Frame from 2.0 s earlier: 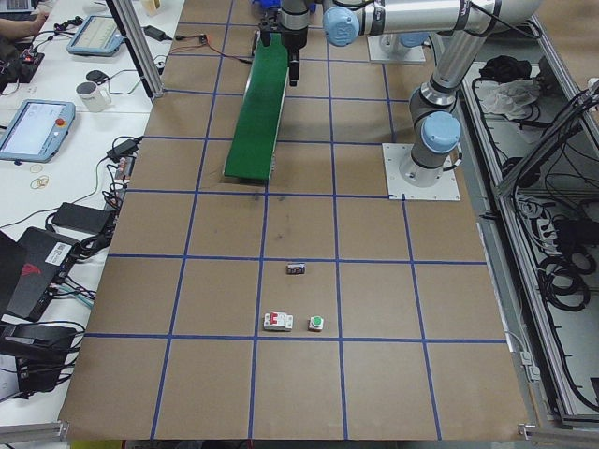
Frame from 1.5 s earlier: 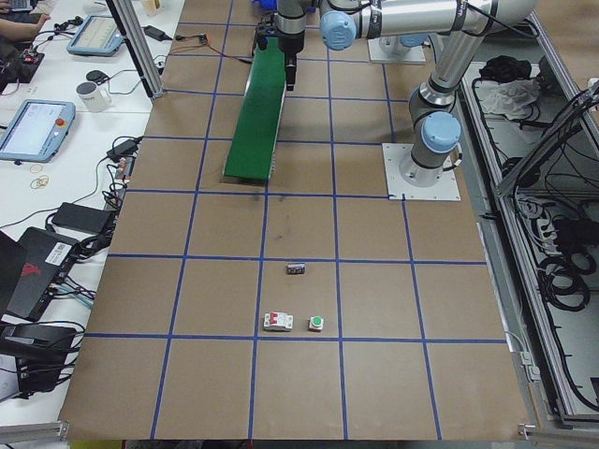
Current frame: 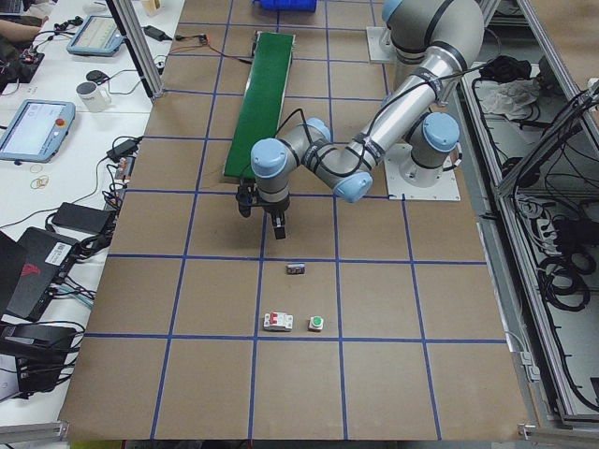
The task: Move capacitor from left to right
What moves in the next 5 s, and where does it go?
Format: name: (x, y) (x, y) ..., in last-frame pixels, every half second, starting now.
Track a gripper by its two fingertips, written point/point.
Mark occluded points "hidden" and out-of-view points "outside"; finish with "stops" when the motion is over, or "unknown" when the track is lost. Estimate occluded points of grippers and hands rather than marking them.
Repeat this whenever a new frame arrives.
dark cylindrical capacitor: (296, 269) (296, 269) (296, 269) (296, 270) (296, 271) (289, 258) (263, 218) (256, 196) (252, 178) (249, 163) (246, 161)
robot's left gripper: (282, 235)/(278, 210) (292, 260)/(287, 235) (295, 272)/(290, 247) (298, 279)/(294, 254) (302, 279)/(299, 261) (298, 273)/(296, 264) (264, 220)/(265, 211) (244, 169)/(247, 162) (250, 161)/(252, 154) (252, 169)/(254, 161) (249, 167)/(250, 160)

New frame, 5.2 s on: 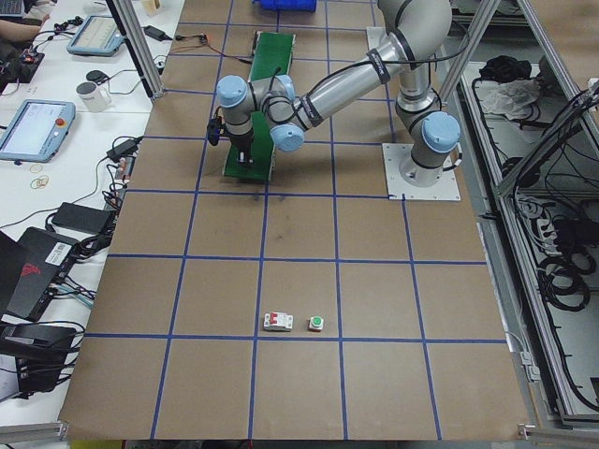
dark cylindrical capacitor: (245, 161) (245, 160) (247, 153) (249, 141) (251, 133) (253, 126) (255, 117) (257, 108) (259, 100) (261, 92) (262, 85)
robot's left gripper: (248, 166)/(249, 158) (249, 159)/(249, 147) (257, 132)/(257, 113) (264, 122)/(264, 103) (266, 125)/(267, 106) (270, 125)/(270, 107) stops
robot's right gripper: outside outside (280, 9)/outside (277, 27)/(276, 15) (276, 31)/(275, 23) (274, 35)/(274, 28) (273, 38)/(273, 31) stops

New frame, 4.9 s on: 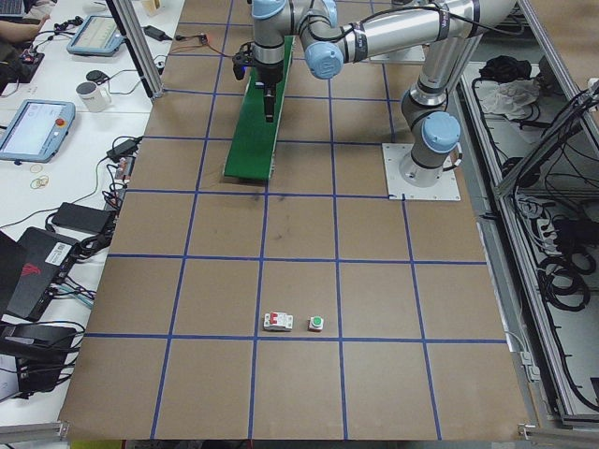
robot's right gripper: (272, 41)/(273, 34) (272, 41)/(273, 35) (273, 43)/(274, 37) (273, 45)/(274, 38) (272, 47)/(273, 40) (272, 51)/(274, 44) (273, 50)/(274, 43) (271, 34)/(271, 29) outside outside outside

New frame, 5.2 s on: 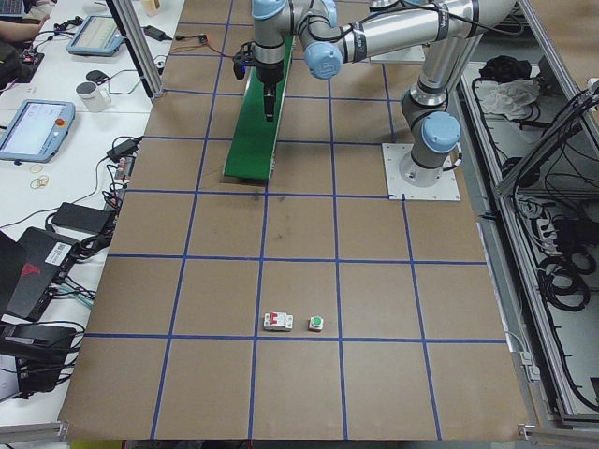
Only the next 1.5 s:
robot's left gripper: (271, 122)/(272, 103) (269, 117)/(270, 98) (270, 108)/(272, 89) (270, 107)/(273, 89)

